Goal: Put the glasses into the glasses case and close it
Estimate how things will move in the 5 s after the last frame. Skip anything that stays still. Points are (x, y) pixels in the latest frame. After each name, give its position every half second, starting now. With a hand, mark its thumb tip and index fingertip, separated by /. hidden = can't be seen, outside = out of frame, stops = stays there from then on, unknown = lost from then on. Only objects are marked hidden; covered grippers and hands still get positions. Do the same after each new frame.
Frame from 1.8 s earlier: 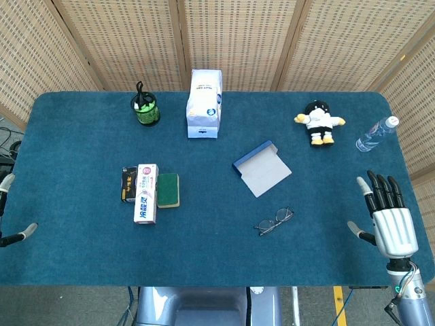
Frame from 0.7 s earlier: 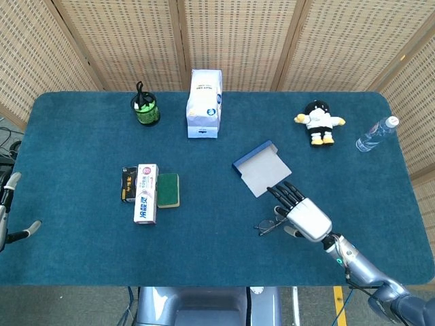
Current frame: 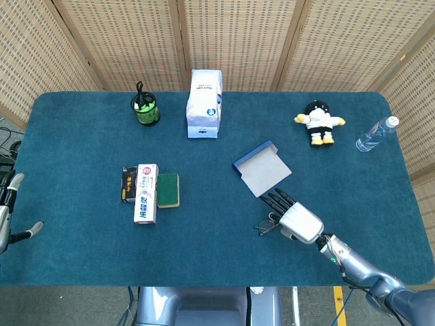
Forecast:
wire-rimmed glasses: (275, 221) (275, 221) (275, 221) (274, 221) (272, 220) (270, 216) (268, 197) (269, 176) (272, 163) (271, 168) (268, 171)
left robot hand: (42, 223)/(22, 175) (43, 223)/(24, 175) (43, 223)/(24, 175) (43, 222)/(24, 174) (42, 222)/(23, 174) (42, 221)/(22, 173) (41, 221)/(21, 172) (40, 217)/(18, 170) (38, 214)/(15, 166) stops
right robot hand: (281, 229)/(270, 215) (278, 227)/(267, 217) (276, 226)/(266, 216) (273, 225)/(264, 216) (270, 224)/(261, 216) (268, 220)/(259, 212) (268, 201)/(259, 192) (268, 179)/(260, 169) (268, 164)/(260, 155) (267, 168)/(257, 158) (261, 167)/(249, 152)

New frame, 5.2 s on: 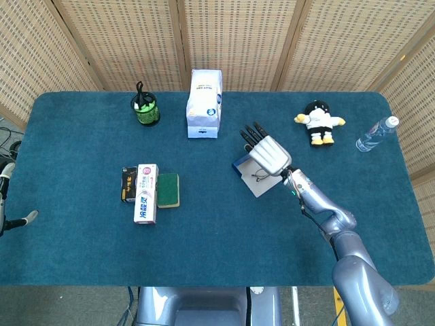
wire-rimmed glasses: (268, 170) (269, 170) (271, 174) (282, 188) (288, 198) (290, 203) (290, 203) (289, 203) (289, 202) (287, 199) (282, 193)
blue folding glasses case: (262, 169) (262, 169) (265, 172) (278, 184) (282, 195) (283, 199) stops
left robot hand: (37, 211)/(14, 164) (37, 211)/(14, 163) (39, 211)/(17, 163) (42, 213)/(21, 165) (44, 214)/(24, 166) (45, 215)/(26, 166) (46, 214)/(26, 166) (45, 213)/(25, 165) stops
right robot hand: (258, 165)/(245, 147) (257, 160)/(243, 141) (262, 165)/(251, 152) (279, 175)/(267, 162) (287, 183)/(275, 168) (296, 187)/(278, 161) (304, 196)/(278, 156) (301, 212)/(273, 174) (296, 213)/(267, 176) (290, 206)/(262, 172) (285, 199)/(259, 164)

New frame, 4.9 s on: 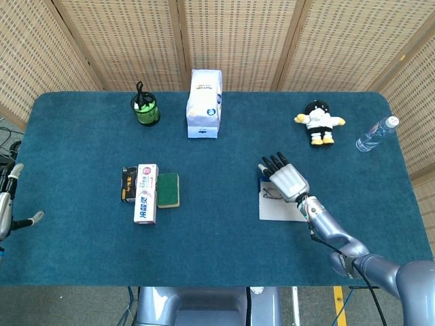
wire-rimmed glasses: (283, 194) (281, 188) (281, 188) (281, 188) (281, 188) (281, 188) (281, 188) (281, 188) (281, 184) (281, 181) (278, 189)
blue folding glasses case: (283, 199) (283, 199) (283, 199) (283, 199) (283, 199) (283, 199) (283, 199) (283, 199) (282, 193) (282, 187) (280, 191)
right robot hand: (285, 200)/(259, 166) (281, 193)/(257, 158) (286, 198)/(260, 161) (288, 210)/(265, 181) (285, 220)/(268, 197) (282, 222)/(266, 201) (281, 223)/(266, 203) (281, 223)/(266, 204) (279, 215)/(268, 199) (281, 206)/(272, 190) (281, 206)/(274, 193)

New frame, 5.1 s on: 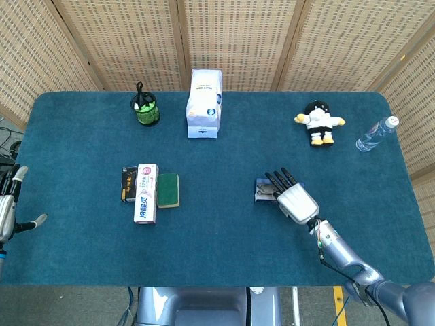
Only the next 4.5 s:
wire-rimmed glasses: (277, 191) (273, 214) (274, 216) (275, 219) (272, 218) hidden hidden hidden hidden hidden
blue folding glasses case: (279, 192) (275, 213) (276, 215) (277, 217) (274, 217) stops
right robot hand: (281, 206)/(274, 194) (284, 226)/(276, 217) (283, 226)/(275, 217) (281, 223)/(273, 213) (278, 222)/(265, 208) (278, 221)/(248, 192) (282, 228)/(251, 197) (282, 229)/(254, 203) (277, 226)/(258, 205) (277, 225)/(259, 206)

